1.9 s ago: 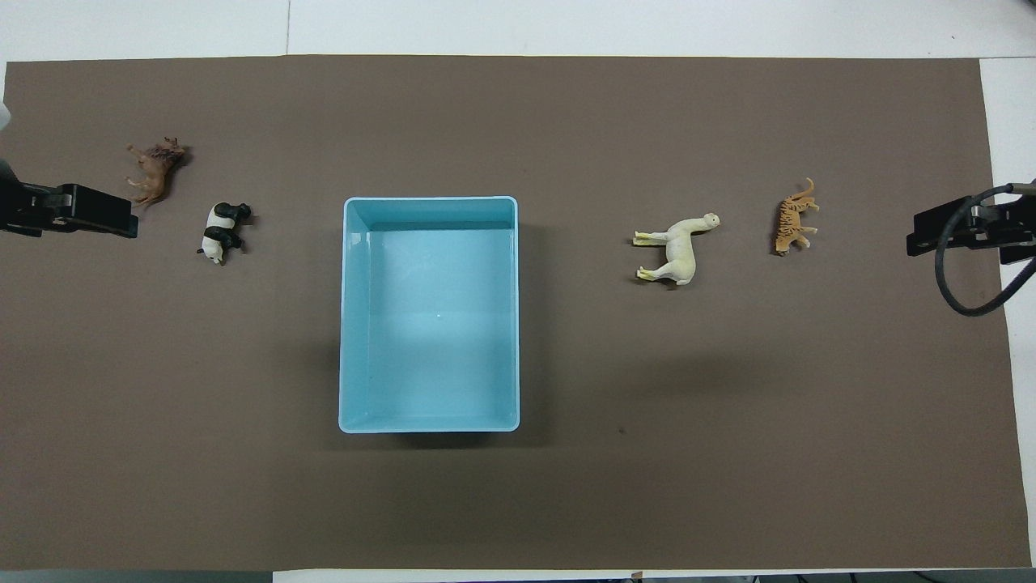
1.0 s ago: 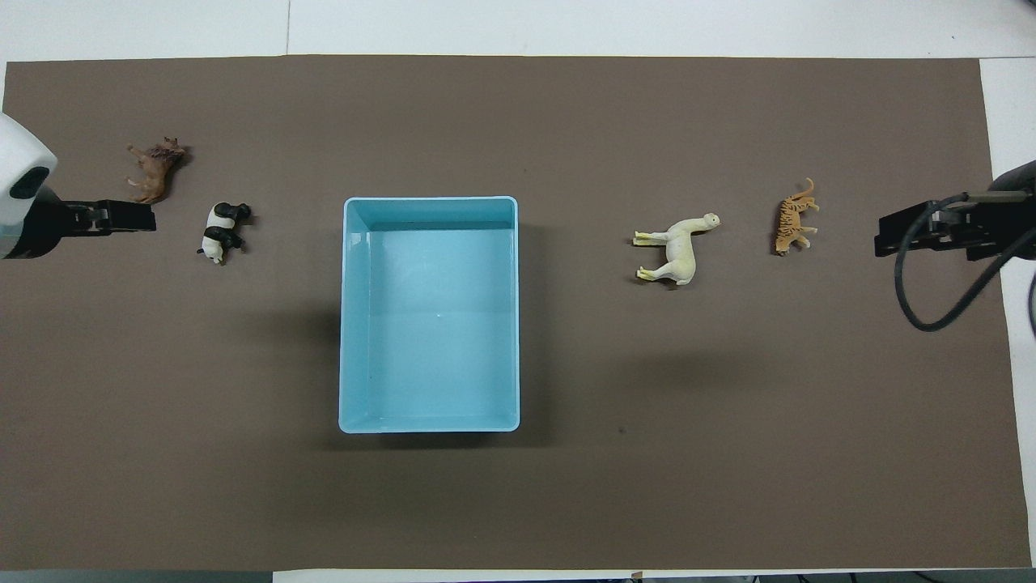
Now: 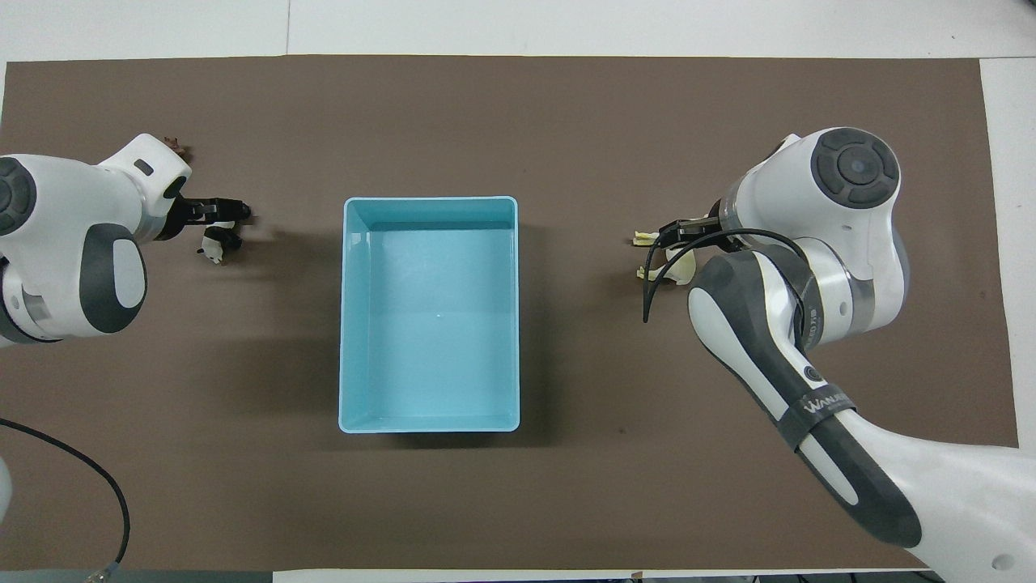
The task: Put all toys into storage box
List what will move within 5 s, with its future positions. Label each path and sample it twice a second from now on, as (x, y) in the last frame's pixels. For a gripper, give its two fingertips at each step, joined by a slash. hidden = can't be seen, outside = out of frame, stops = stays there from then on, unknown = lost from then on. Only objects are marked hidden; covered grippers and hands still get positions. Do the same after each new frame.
black and white toy panda: (223, 232) (223, 232) (222, 230) (211, 222) (257, 220) (391, 256) hidden hidden hidden (460, 287) (460, 287)
cream toy llama: (677, 249) (677, 249) (676, 249) (674, 247) (678, 229) (698, 196) hidden hidden hidden (447, 334) (447, 334)
robot's left gripper: (232, 210)/(174, 215) (252, 215)/(196, 218) (247, 214)/(197, 218) (242, 216)/(210, 218) (218, 184)/(181, 190) (419, 236)/(379, 249) (301, 192)/(230, 211) (64, 166)/outside (128, 164)/(64, 166) (159, 163)/(99, 162) (166, 170)/(107, 168)
robot's right gripper: (734, 237)/(673, 242) (706, 242)/(650, 247) (702, 244)/(648, 250) (689, 247)/(652, 251) (682, 234)/(657, 236) (716, 189)/(685, 193) (690, 204)/(658, 206) (491, 290)/(459, 292) (457, 311)/(418, 311) (537, 246)/(469, 234) (739, 181)/(674, 159)

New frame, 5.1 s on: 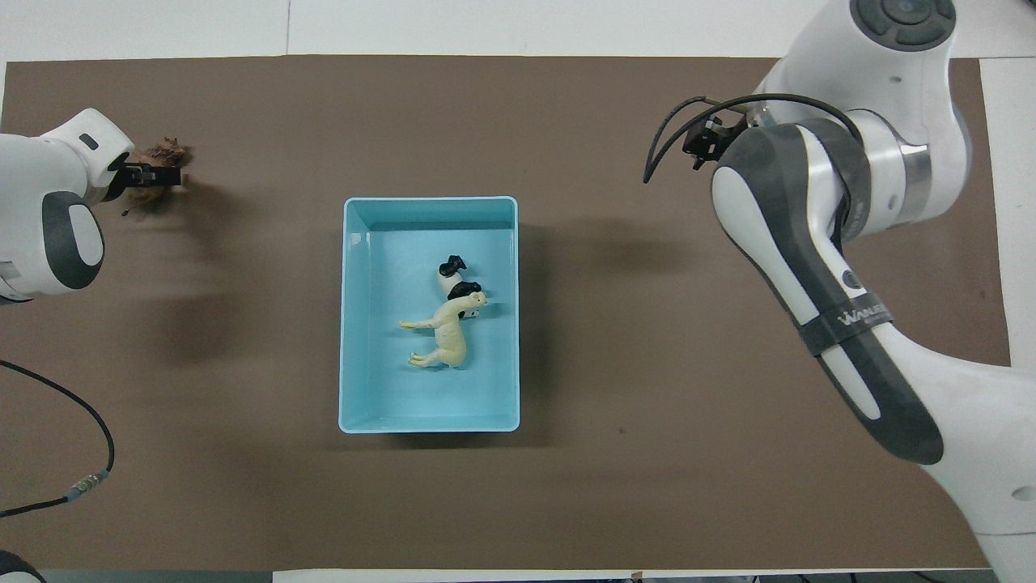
brown toy lion: (157, 170) (157, 170) (151, 167) (148, 159) (236, 187) (393, 258) (422, 277) hidden (422, 277) stops
orange toy tiger: hidden (795, 219) (795, 219) (795, 219) (795, 218) (786, 208) (771, 193) hidden (440, 291) stops
robot's left gripper: (169, 172)/(110, 170) (173, 173)/(119, 171) (160, 172)/(138, 171) (148, 158)/(126, 159) (244, 172)/(219, 179) (419, 264)/(394, 275) (382, 257)/(315, 285) (180, 270)/(94, 288) (133, 272)/(46, 289) (140, 263)/(57, 277) (137, 263)/(53, 272)
robot's right gripper: (760, 185)/(696, 162) (831, 197)/(773, 179) (822, 211)/(768, 196) (818, 209)/(762, 205) (813, 212)/(764, 210) (803, 208)/(771, 207) (728, 189)/(690, 185) (497, 274)/(459, 269) (476, 295)/(423, 282) (608, 183)/(536, 165) (894, 120)/(813, 119)

